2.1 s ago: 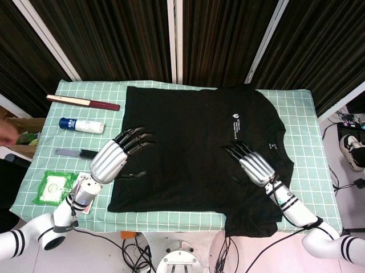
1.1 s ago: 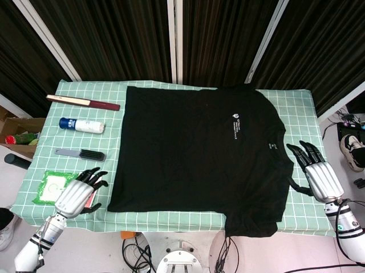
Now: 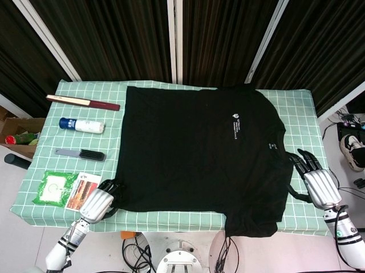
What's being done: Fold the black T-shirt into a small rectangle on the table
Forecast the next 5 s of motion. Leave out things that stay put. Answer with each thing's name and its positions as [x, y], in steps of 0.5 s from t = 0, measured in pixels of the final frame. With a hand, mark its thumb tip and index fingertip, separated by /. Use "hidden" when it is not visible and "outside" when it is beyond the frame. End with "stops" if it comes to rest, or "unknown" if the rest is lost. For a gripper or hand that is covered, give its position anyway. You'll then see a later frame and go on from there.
black T-shirt: [203, 155] [203, 155] [203, 155] [203, 155] [203, 155] [204, 155] [205, 159] [204, 170] [203, 157] [201, 149] [200, 146]
left robot hand: [118, 208]/[123, 196] [120, 206]/[123, 198] [120, 205]/[123, 199] [120, 205]/[122, 199] [120, 205]/[122, 199] [115, 202]/[116, 196] [103, 205]/[103, 199] [90, 215]/[90, 208] [99, 176]/[100, 170] [104, 141]/[105, 135] [109, 131]/[110, 125]
right robot hand: [288, 185]/[285, 152] [289, 207]/[286, 186] [286, 215]/[283, 199] [281, 210]/[276, 195] [281, 209]/[276, 195] [282, 206]/[278, 198] [299, 210]/[297, 201] [311, 225]/[309, 216] [303, 194]/[301, 185] [289, 158]/[287, 150] [282, 148]/[280, 140]

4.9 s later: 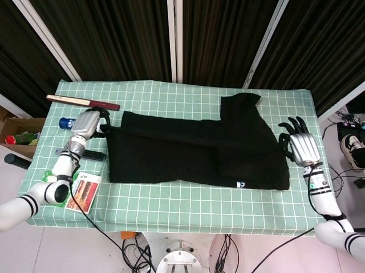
left robot hand: [108, 133]/[109, 126] [113, 128]/[114, 121] [115, 125]/[116, 119] [114, 123]/[115, 109] [105, 145]/[108, 126] [105, 182]/[108, 165] [119, 182]/[122, 165] [123, 176]/[127, 162] [124, 174]/[128, 162] [124, 173]/[127, 164] [122, 173]/[124, 166]
right robot hand: [283, 150]/[281, 141] [281, 145]/[278, 137] [278, 142]/[275, 134] [276, 143]/[272, 122] [284, 155]/[280, 118] [298, 174]/[297, 136] [298, 176]/[298, 138] [300, 177]/[302, 140] [297, 184]/[296, 157] [286, 186]/[285, 168] [284, 184]/[283, 173]

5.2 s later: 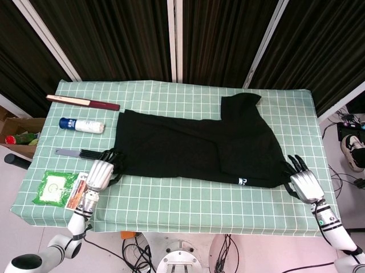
black T-shirt: [204, 145] [206, 157] [204, 169] [204, 171] [204, 171] [204, 171] [204, 171] [204, 172] [202, 174] stops
left robot hand: [121, 173]/[123, 166] [120, 189]/[121, 182] [116, 204]/[117, 196] [109, 187]/[108, 167] [99, 180]/[97, 158] [91, 181]/[85, 159] [89, 182]/[83, 160] [89, 182]/[84, 161] [91, 184]/[86, 163] [92, 185]/[88, 164] [93, 185]/[89, 165]
right robot hand: [285, 183]/[283, 173] [295, 194]/[294, 184] [296, 209]/[295, 198] [287, 178]/[282, 160] [255, 137]/[252, 117] [243, 121]/[239, 106] [239, 121]/[236, 111] [237, 124]/[234, 115] [247, 157]/[244, 149] [247, 179]/[242, 169] [256, 173]/[251, 158]

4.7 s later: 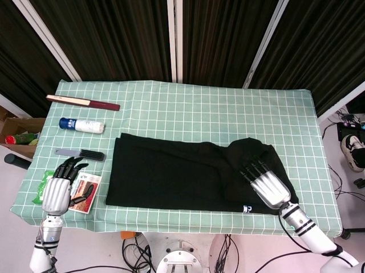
black T-shirt: [201, 176] [201, 176] [201, 176] [200, 176] [200, 176] [200, 176] [200, 176] [200, 176] [200, 176] [200, 176] [193, 176]
left robot hand: [92, 185]/[88, 164] [93, 186]/[89, 165] [93, 186]/[90, 165] [94, 186]/[90, 166] [95, 187]/[92, 167] [92, 181]/[94, 162] [98, 173]/[106, 152] [108, 172]/[119, 152] [117, 173]/[128, 154] [120, 173]/[131, 158] [112, 173]/[123, 157]
right robot hand: [246, 184]/[240, 172] [263, 167]/[258, 148] [265, 157]/[262, 140] [261, 160]/[258, 147] [254, 170]/[250, 159] [261, 177]/[255, 154] [285, 172]/[283, 135] [288, 172]/[287, 132] [290, 174]/[289, 135] [289, 176]/[289, 137] [288, 176]/[288, 138]

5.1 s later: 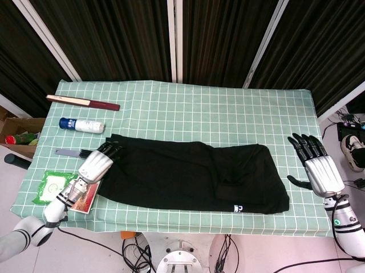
black T-shirt: [192, 176] [154, 172] [168, 172] [192, 173] [198, 173] [202, 173] [202, 173] stops
left robot hand: [109, 172]/[120, 157] [70, 166]/[80, 150] [113, 161]/[124, 146] [183, 165]/[192, 153] [219, 166]/[225, 152] [239, 169]/[244, 158] [229, 173]/[236, 153] [176, 174]/[183, 141] [116, 179]/[120, 145] [119, 182]/[123, 149] [115, 180]/[120, 146]
right robot hand: [287, 176]/[287, 138] [285, 175]/[286, 136] [296, 173]/[303, 134] [310, 173]/[322, 133] [314, 172]/[328, 132] [319, 173]/[335, 134] [314, 178]/[325, 141] [278, 187]/[277, 155] [225, 194]/[213, 176] [243, 204]/[230, 189] [252, 191]/[242, 173]

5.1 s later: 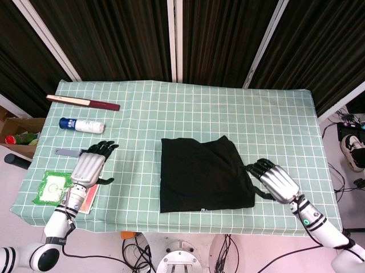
black T-shirt: [205, 175] [205, 175] [205, 175] [205, 175] [206, 175] [206, 175] [206, 175] [206, 175] [208, 175] [220, 176] [209, 176]
left robot hand: [113, 179]/[119, 146] [106, 182]/[110, 148] [102, 184]/[106, 150] [103, 183]/[107, 151] [104, 185]/[109, 152] [104, 186]/[110, 153] [105, 188]/[111, 155] [106, 188]/[111, 155] [106, 187]/[110, 154] [106, 187]/[112, 154] [103, 188]/[109, 155]
right robot hand: [253, 187]/[243, 168] [233, 151]/[223, 135] [220, 143]/[213, 135] [226, 143]/[222, 136] [240, 143]/[237, 135] [251, 165]/[240, 150] [254, 177]/[243, 164] [244, 180]/[235, 172] [241, 181]/[232, 172] [248, 183]/[238, 175] [208, 187]/[199, 180]

